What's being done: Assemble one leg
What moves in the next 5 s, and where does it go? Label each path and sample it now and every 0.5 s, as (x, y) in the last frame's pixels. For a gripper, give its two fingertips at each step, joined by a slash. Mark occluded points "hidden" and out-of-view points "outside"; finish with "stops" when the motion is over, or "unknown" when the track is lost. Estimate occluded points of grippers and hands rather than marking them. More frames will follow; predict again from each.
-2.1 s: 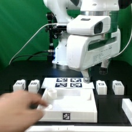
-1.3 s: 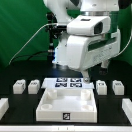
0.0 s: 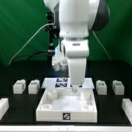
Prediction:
white square tabletop: (67, 105) (67, 105) (70, 106) (72, 106) (77, 108) (95, 112) (99, 113) stops
gripper: (74, 93)/(72, 85) (70, 99)/(69, 90) (70, 95)/(69, 94) (70, 95)/(69, 94) (78, 96)/(78, 95) (94, 103)/(94, 102) (95, 104)/(94, 101) (96, 108)/(93, 98) (95, 108)/(92, 98) (100, 100)/(100, 90) (110, 93)/(120, 86)

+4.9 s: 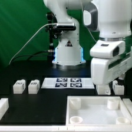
white table leg: (118, 87) (118, 87) (118, 87) (118, 87) (118, 87) (118, 87) (121, 87) (122, 86) (118, 77) (114, 68) (110, 67)
gripper: (112, 93)/(120, 85) (113, 87)/(131, 83) (116, 85)/outside (115, 83)/outside (114, 84)/outside (113, 86)/(130, 85) (118, 86)/(125, 85) (118, 86)/(125, 85) (114, 78)/(123, 76) (109, 69)/(118, 67) (100, 65)/(110, 63)

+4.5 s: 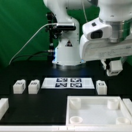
white table leg: (114, 68) (110, 67) (105, 66) (112, 76) (120, 91) (122, 100) (123, 104) (125, 106) stops
gripper: (109, 69)/(118, 67) (100, 65)/(110, 63) (98, 62)/(109, 62) (104, 79)/(116, 77) (114, 94)/(126, 92) (114, 103)/(126, 101) (116, 105)/(127, 103) (118, 109)/(129, 107) (113, 110)/outside (110, 111)/outside (109, 105)/outside

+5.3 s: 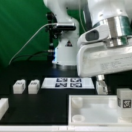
gripper: (111, 93)/outside (112, 99)/outside (117, 100)/outside (119, 100)/(131, 97) (124, 99)/outside (128, 98)/outside (123, 91)/outside (117, 95)/outside (119, 100)/outside (122, 100)/outside (114, 102)/(121, 104)

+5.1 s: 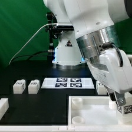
gripper: (115, 101)/(121, 104) (117, 100)/(131, 104) (115, 101)/outside (115, 104)/outside (118, 102)/(131, 103) (124, 100)/(127, 105) (124, 99)/(128, 105) (113, 100)/outside (113, 100)/outside (118, 100)/(131, 100) (118, 100)/(130, 101)

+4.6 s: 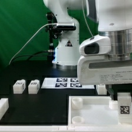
white square tabletop: (101, 113) (101, 113) (101, 113) (101, 113) (101, 113) (101, 113) (101, 113) (101, 113) (101, 113) (101, 113) (101, 110)
white table leg: (125, 109) (125, 109) (126, 110) (126, 110) (125, 109) (126, 109) (127, 110) (127, 110) (127, 110) (126, 110) (128, 109)
gripper: (118, 100)/(131, 100) (119, 100)/(130, 102) (113, 99)/outside (112, 99)/outside (119, 100)/(130, 102) (123, 99)/(128, 104) (125, 98)/(128, 105) (117, 99)/outside (112, 101)/outside (121, 100)/outside (126, 97)/(131, 102)

